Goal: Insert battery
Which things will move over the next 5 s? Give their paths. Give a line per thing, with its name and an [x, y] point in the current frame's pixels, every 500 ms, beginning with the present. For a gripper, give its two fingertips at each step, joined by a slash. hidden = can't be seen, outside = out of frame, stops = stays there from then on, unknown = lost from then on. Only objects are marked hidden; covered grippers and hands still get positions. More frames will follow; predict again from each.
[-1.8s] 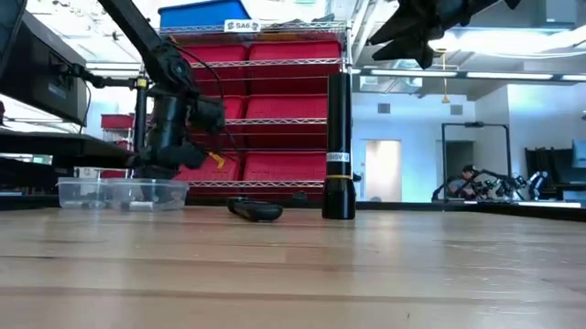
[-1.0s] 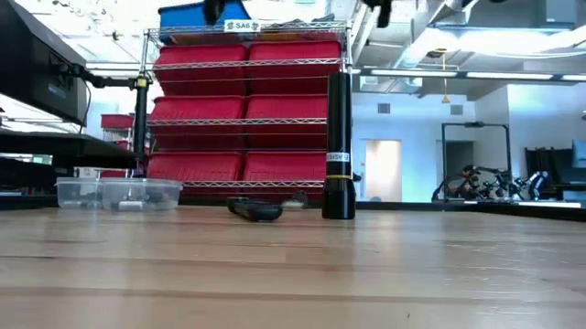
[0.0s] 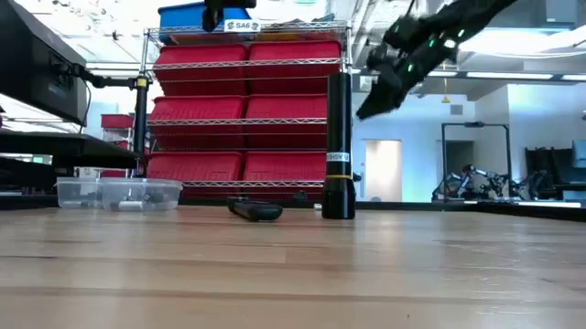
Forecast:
left gripper: [205, 31]/[211, 28] [201, 34]/[207, 31] [196, 37]/[203, 34] [194, 38]/[201, 36] [194, 38]/[201, 36] [194, 39]/[201, 36] [194, 39]/[201, 37] [197, 37]/[204, 34] [211, 28]/[217, 25] [275, 14]/[274, 13] outside
right gripper: [356, 113]/[361, 119] [340, 161]/[349, 162] [329, 192]/[341, 190] [328, 198]/[341, 196] [328, 203]/[341, 200] [328, 207]/[340, 204] [332, 204]/[340, 201] [333, 179]/[340, 179] [338, 111]/[344, 113] outside outside

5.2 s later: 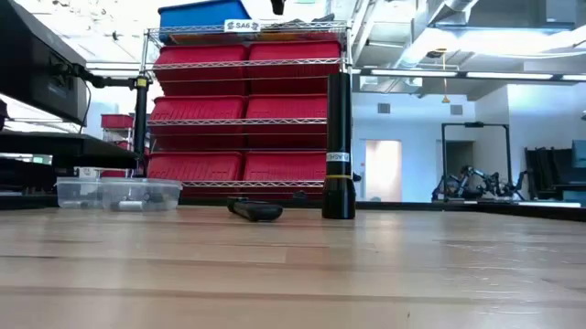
silver battery: hidden hidden hidden hidden hidden hidden hidden hidden [355, 49] [355, 55] [354, 66]
left gripper: outside outside outside outside outside outside outside outside [361, 38]/[354, 44] [361, 45]/[355, 50] [362, 56]/[355, 60]

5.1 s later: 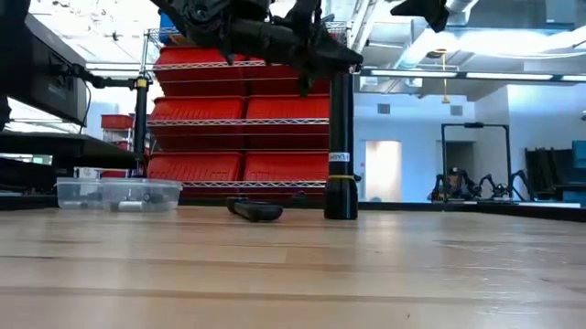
right gripper: [390, 11]/[394, 14] [389, 9]/[393, 13] [389, 9]/[393, 13] [386, 19]/[389, 25] [384, 28]/[385, 37] [381, 37]/[382, 48] [367, 61]/[370, 67] [353, 61]/[358, 66] [349, 56]/[354, 60] [349, 52]/[354, 57] [350, 46]/[355, 51]

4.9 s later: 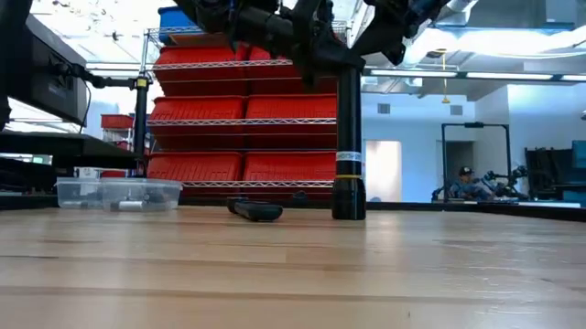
left gripper: [364, 63]/[358, 68] [364, 63]/[358, 68] [364, 66]/[358, 70] [364, 66]/[358, 70] [364, 66]/[358, 70] [364, 66]/[358, 70] [363, 67]/[357, 71] [363, 68]/[357, 71] [364, 67]/[358, 71] [364, 62]/[358, 68] [348, 43]/[342, 50]
right gripper: [351, 50]/[355, 55] [349, 30]/[353, 35] [351, 32]/[354, 37] [351, 33]/[354, 37] [359, 51]/[362, 55] [364, 63]/[368, 68] [360, 56]/[363, 61] [357, 50]/[361, 54] [357, 48]/[361, 53] [357, 45]/[361, 50] [363, 44]/[366, 51]

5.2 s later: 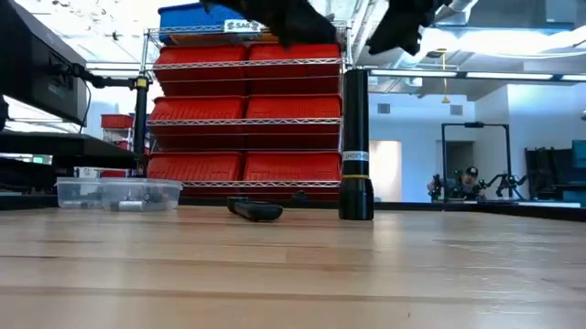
left gripper: [337, 32]/[331, 40] [326, 45]/[321, 53] [316, 58]/[310, 65] [310, 66]/[304, 72] stops
right gripper: [366, 44]/[370, 54] [360, 55]/[365, 63] [353, 66]/[359, 72] [349, 70]/[356, 75] [348, 62]/[355, 68] [348, 55]/[354, 60] [342, 24]/[351, 32] [343, 34]/[353, 41] [341, 36]/[351, 42] stops

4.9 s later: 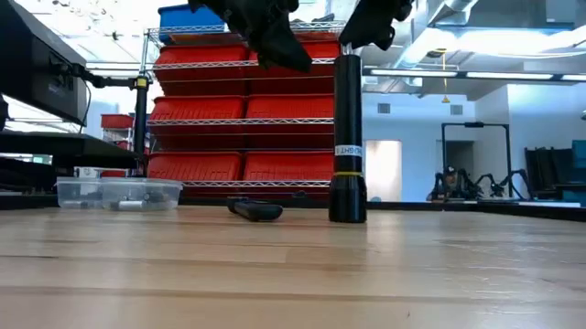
black flashlight body: [348, 141] [348, 141] [348, 141] [348, 141] [348, 141] [344, 140] [333, 148] [326, 153] stops
left gripper: [311, 65]/[306, 72] [308, 68]/[302, 75] [294, 83]/[286, 88] [289, 89]/[282, 93] [288, 89]/[281, 94] [282, 93]/[276, 98] [273, 101]/[267, 105] [268, 105]/[262, 110] [268, 105]/[262, 110] [242, 95]/[236, 98] [180, 126]/[173, 126]
right gripper: [339, 41]/[349, 48] [355, 39]/[360, 44] [401, 61]/[402, 73] [388, 132]/[395, 120] [352, 137]/[356, 149] [328, 139]/[336, 144] [315, 147]/[325, 148] [308, 137]/[322, 127] [308, 99]/[332, 67] [335, 40]/[357, 20] [362, 10]/[377, 21]

